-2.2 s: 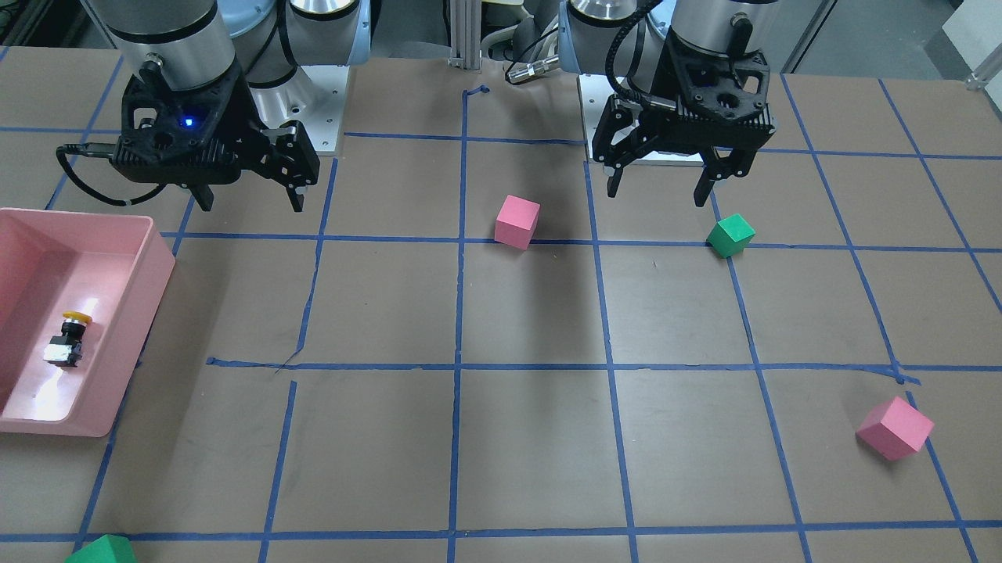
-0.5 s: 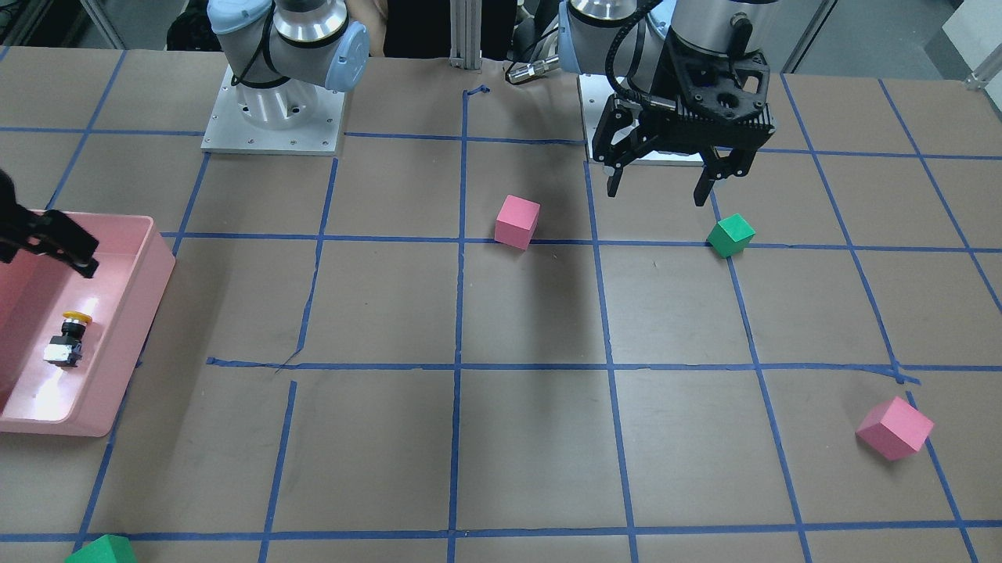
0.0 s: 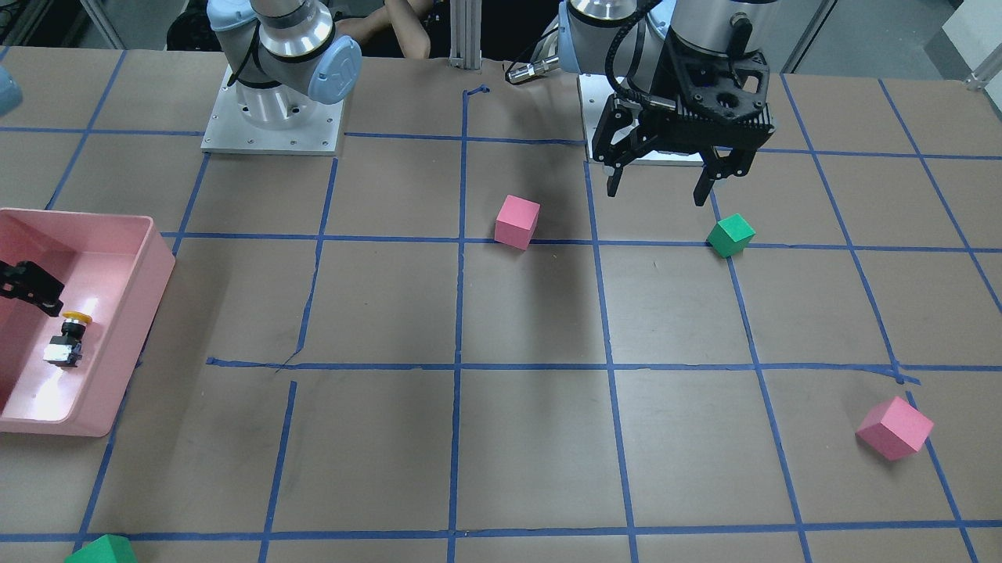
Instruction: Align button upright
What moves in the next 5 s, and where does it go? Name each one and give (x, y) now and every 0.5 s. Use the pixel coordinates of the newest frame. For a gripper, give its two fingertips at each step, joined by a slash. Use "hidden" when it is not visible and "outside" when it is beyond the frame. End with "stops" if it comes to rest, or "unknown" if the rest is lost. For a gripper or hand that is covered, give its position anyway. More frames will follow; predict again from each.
yellow-capped black push button: (67, 339) (67, 339) (67, 339) (67, 339) (67, 339) (68, 339) (72, 338) (66, 336) (45, 333) (41, 329) (117, 331)
robot's right gripper: (57, 312)/outside (75, 330)/(13, 323) (82, 334)/(22, 327) (84, 342)/(25, 335) (87, 354)/(29, 347) (92, 356)/(36, 350) (98, 353)/(49, 348) (88, 352)/(63, 350) (71, 354)/(44, 352) (46, 342)/(15, 341) (122, 339)/(88, 338)

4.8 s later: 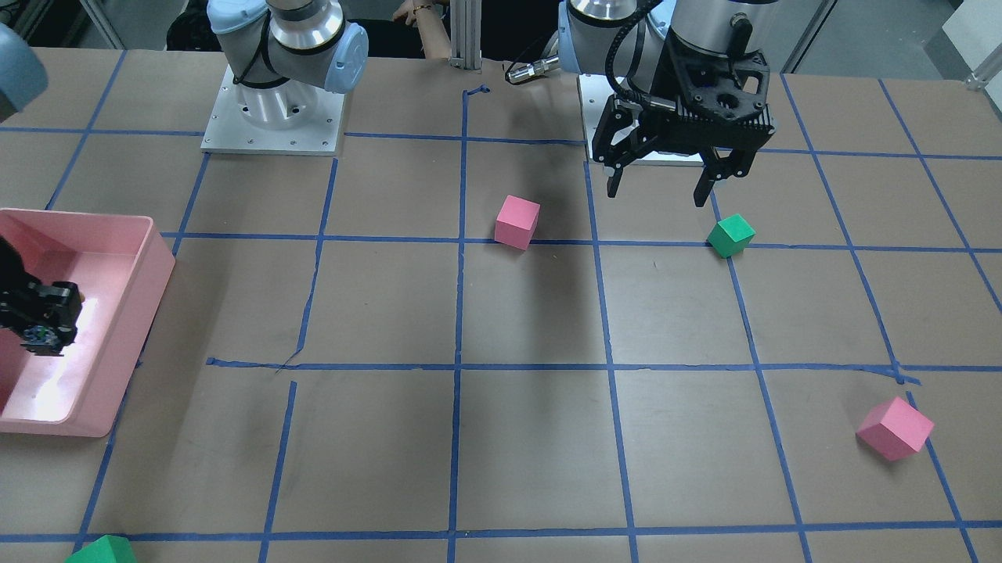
yellow-capped black push button: (48, 325) (214, 339) (366, 352) hidden hidden hidden hidden hidden hidden hidden (467, 347)
robot's left gripper: (694, 201)/(614, 194) (694, 201)/(614, 194) (694, 201)/(614, 194) (694, 201)/(614, 194) (694, 201)/(614, 194) (694, 201)/(614, 194) (694, 201)/(614, 194) (694, 201)/(614, 194) (694, 201)/(615, 194) (696, 210)/(617, 203) (683, 231)/(606, 223)
robot's right gripper: (73, 338)/(40, 336) (225, 340)/(191, 339) (390, 348)/(360, 348) (469, 354)/(443, 355) (483, 358)/(459, 360) (482, 356)/(458, 358) (481, 355)/(457, 357) (495, 347)/(441, 352) (450, 332)/(388, 338) (307, 275)/(231, 279) (268, 194)/(180, 198)

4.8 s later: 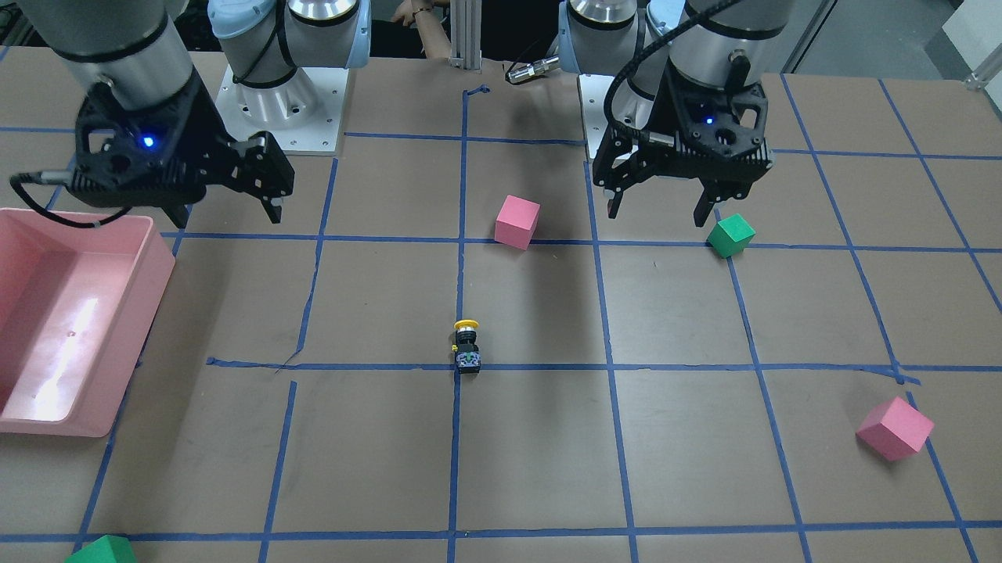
robot's left gripper: (694, 220)/(615, 213) (649, 242)/(577, 235) (589, 284)/(523, 278) (541, 306)/(481, 304) (507, 326)/(450, 326) (492, 347)/(438, 345) (493, 345)/(440, 342) (482, 343)/(454, 341) (477, 355)/(454, 354) (475, 351)/(452, 355) (452, 335)/(436, 349)
robot's right gripper: (276, 218)/(191, 223) (267, 179)/(176, 183) (280, 182)/(191, 188) stops

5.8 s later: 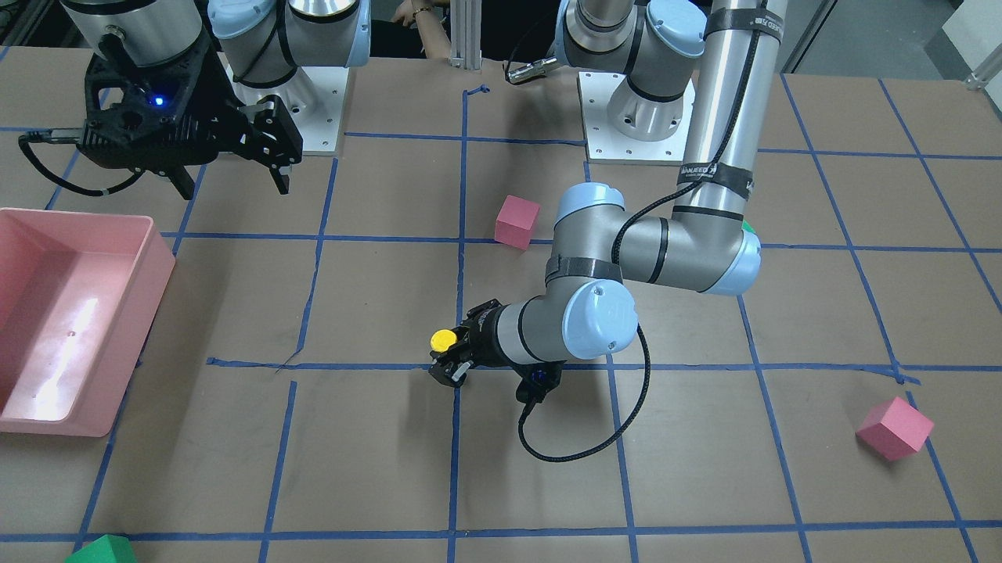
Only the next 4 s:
robot's left gripper: (445, 340)/(433, 358) (453, 335)/(434, 363) (476, 335)/(451, 370) (507, 274)/(465, 304) (560, 208)/(494, 209) (642, 184)/(567, 175) (663, 168)/(587, 160) (687, 175)/(610, 165) (711, 172)/(633, 163)

